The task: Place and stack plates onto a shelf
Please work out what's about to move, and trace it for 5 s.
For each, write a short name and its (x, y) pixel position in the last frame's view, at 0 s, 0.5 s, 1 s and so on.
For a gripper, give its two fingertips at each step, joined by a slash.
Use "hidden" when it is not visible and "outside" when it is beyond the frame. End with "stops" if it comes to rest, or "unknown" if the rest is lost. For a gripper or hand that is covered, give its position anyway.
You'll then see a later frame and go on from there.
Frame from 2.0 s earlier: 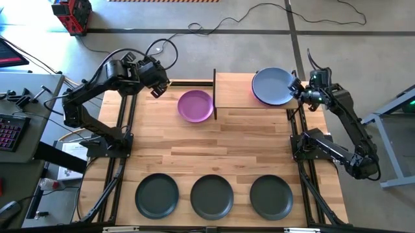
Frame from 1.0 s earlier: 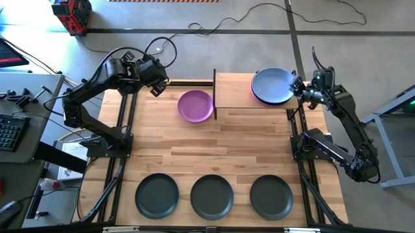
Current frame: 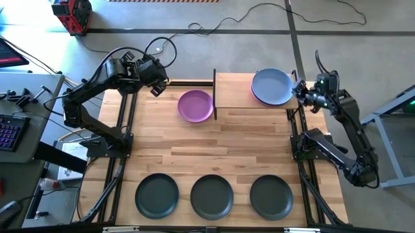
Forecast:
purple plate: (195, 106) (195, 106) (195, 106) (195, 106) (195, 106) (195, 106) (195, 106) (195, 106) (194, 106) (191, 104) (187, 102)
robot's left gripper: (147, 67)/(151, 72) (152, 83)/(156, 88) (162, 91)/(165, 96) (170, 100)/(171, 105) (175, 111)/(176, 115) (181, 116)/(181, 121) (187, 118)/(187, 122) (187, 118)/(186, 122) (186, 120)/(186, 122) (185, 120)/(185, 120) (184, 117)/(184, 117)
robot's right gripper: (291, 92)/(293, 95) (287, 86)/(288, 88) (295, 73)/(294, 73) (294, 74)/(293, 75) (294, 75)/(293, 75) (291, 78)/(290, 78) stops

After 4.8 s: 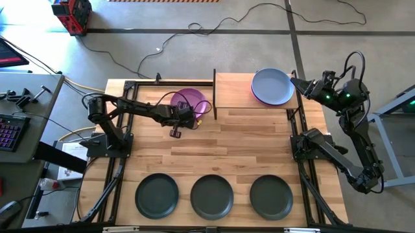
purple plate: (189, 105) (184, 96) (182, 82) (189, 74) (196, 66) (211, 67) (225, 70) (232, 76) (229, 82) (211, 74) (185, 55)
robot's left gripper: (184, 119)/(184, 119) (182, 112)/(182, 112) (180, 101)/(180, 101) (183, 96)/(183, 96) (190, 87)/(190, 87) (205, 86)/(205, 86) (216, 87)/(215, 88) (222, 94)/(222, 94) (216, 101)/(215, 101) (213, 92)/(213, 92) (190, 69)/(190, 69)
robot's right gripper: (290, 78)/(290, 79) (290, 78)/(290, 79) (289, 80)/(289, 81) (289, 80)/(289, 81) (289, 80)/(289, 81) (289, 81)/(289, 82) (288, 83)/(288, 84) (288, 84)/(288, 84) (287, 84)/(287, 85) (286, 85)/(287, 85) (269, 78)/(269, 77)

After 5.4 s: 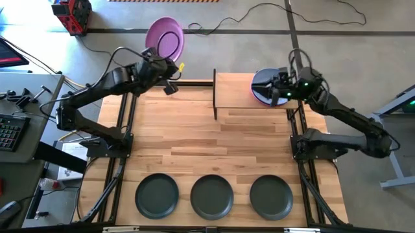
purple plate: (165, 40) (164, 42) (164, 43) (164, 44) (164, 44) (165, 44) (176, 59) (188, 74) (201, 90) (204, 91) (207, 92)
robot's left gripper: (172, 64)/(172, 64) (170, 66)/(170, 66) (169, 65)/(169, 65) (169, 65)/(169, 65) (169, 65)/(169, 66) (170, 66)/(170, 66) (175, 77)/(175, 77) (180, 95)/(179, 95) (189, 108)/(189, 108) (195, 109)/(195, 109) (193, 110)/(193, 110)
robot's right gripper: (252, 87)/(252, 85) (238, 89)/(240, 87) (239, 95)/(242, 94) (243, 96)/(246, 95) (250, 95)/(253, 94) (255, 93)/(259, 92) (246, 87)/(250, 86) (237, 81)/(241, 80) (235, 84)/(239, 84) (231, 88)/(235, 87) (230, 85)/(234, 84)

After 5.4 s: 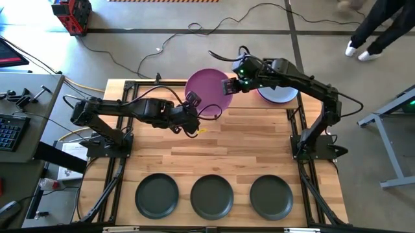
purple plate: (209, 93) (209, 93) (210, 94) (211, 94) (212, 90) (221, 86) (229, 82) (235, 79) (237, 90) (246, 97) (242, 93)
robot's left gripper: (196, 109)/(195, 109) (197, 109)/(197, 109) (198, 112)/(197, 114) (194, 109)/(194, 114) (195, 102)/(195, 107) (200, 98)/(200, 103) (192, 85)/(193, 90) (176, 76)/(178, 80) (172, 72)/(174, 77) stops
robot's right gripper: (230, 87)/(233, 86) (230, 88)/(230, 88) (230, 89)/(230, 89) (231, 86)/(231, 86) (232, 82)/(232, 82) (236, 78)/(236, 78) (245, 66)/(245, 66) (252, 68)/(252, 68) (255, 78)/(255, 78) (264, 89)/(264, 89) (262, 89)/(262, 89)

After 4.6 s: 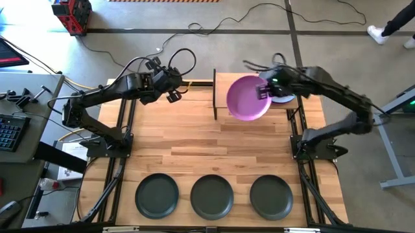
purple plate: (248, 98) (240, 91) (238, 86) (236, 88) (235, 90) (234, 92) (234, 94) (233, 92) (234, 89) stops
robot's left gripper: (170, 71)/(173, 75) (170, 70)/(173, 75) (170, 70)/(173, 75) (170, 70)/(173, 75) (170, 70)/(173, 75) (170, 70)/(173, 75) (170, 70)/(173, 75) (170, 70)/(173, 75) (172, 72)/(174, 77) (171, 76)/(173, 81) (171, 99)/(173, 103)
robot's right gripper: (267, 90)/(267, 90) (260, 88)/(260, 88) (257, 82)/(257, 82) (253, 84)/(253, 84) (253, 86)/(253, 86) (251, 84)/(253, 84) (242, 95)/(244, 95) (234, 104)/(237, 104) (234, 96)/(236, 96) (234, 92)/(237, 91) (240, 127)/(241, 125)

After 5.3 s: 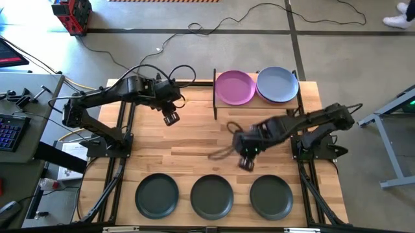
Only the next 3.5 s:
robot's left gripper: (172, 104)/(174, 108) (174, 115)/(177, 118) (175, 127)/(178, 130) (178, 135)/(182, 138) stops
robot's right gripper: (241, 154)/(242, 151) (251, 177)/(251, 174) (260, 183)/(259, 180) (261, 181)/(260, 178) (260, 179)/(259, 177) (258, 181)/(257, 178) stops

